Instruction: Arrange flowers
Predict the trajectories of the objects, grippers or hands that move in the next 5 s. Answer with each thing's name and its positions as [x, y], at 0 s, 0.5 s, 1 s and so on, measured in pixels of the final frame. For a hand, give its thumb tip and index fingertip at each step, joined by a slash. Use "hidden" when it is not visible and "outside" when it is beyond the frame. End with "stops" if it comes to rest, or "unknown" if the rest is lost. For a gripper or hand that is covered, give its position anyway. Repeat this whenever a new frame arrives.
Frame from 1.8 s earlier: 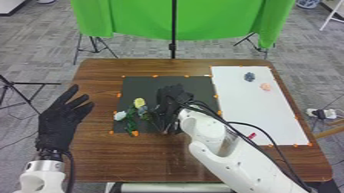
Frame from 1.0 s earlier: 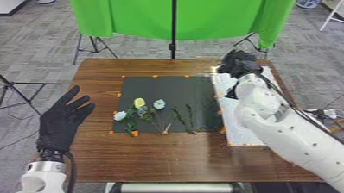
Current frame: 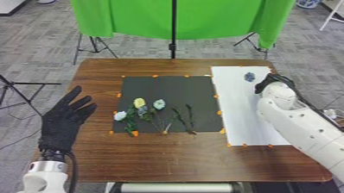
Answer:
pink flower head: hidden hidden [245, 91] hidden hidden hidden [185, 96] [178, 102] stops
right hand: [262, 91]/[256, 90] [256, 87]/[251, 83] [249, 80]/[245, 72] [247, 89]/[242, 86] [246, 95]/[240, 94] [226, 94]/[221, 90] [187, 97]/[183, 92] [181, 104]/[176, 100] [192, 96]/[186, 94] [222, 86]/[216, 84] [252, 81]/[247, 79]

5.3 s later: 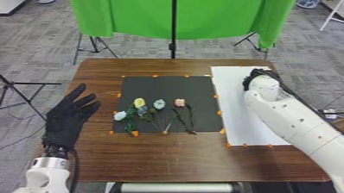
dark blue flower head: hidden [242, 83] [243, 82] hidden [232, 78] [213, 96] [199, 111] stops
left hand: [83, 85]/[95, 96] [84, 84]/[95, 94] [84, 85]/[95, 95] [84, 85]/[95, 95] [83, 86]/[93, 96] [83, 87]/[93, 97] [84, 88]/[94, 98] [86, 88]/[96, 98] [87, 89]/[97, 100] [85, 89]/[97, 100] [88, 90]/[100, 101]
right hand: [250, 86]/[245, 86] [247, 83]/[245, 79] [246, 84]/[241, 81] [243, 86]/[239, 82] [237, 82]/[232, 78] [216, 97]/[210, 92] [204, 109]/[199, 104] [211, 93]/[210, 94] [220, 70]/[222, 80] [219, 74]/[215, 85] [224, 73]/[218, 85]

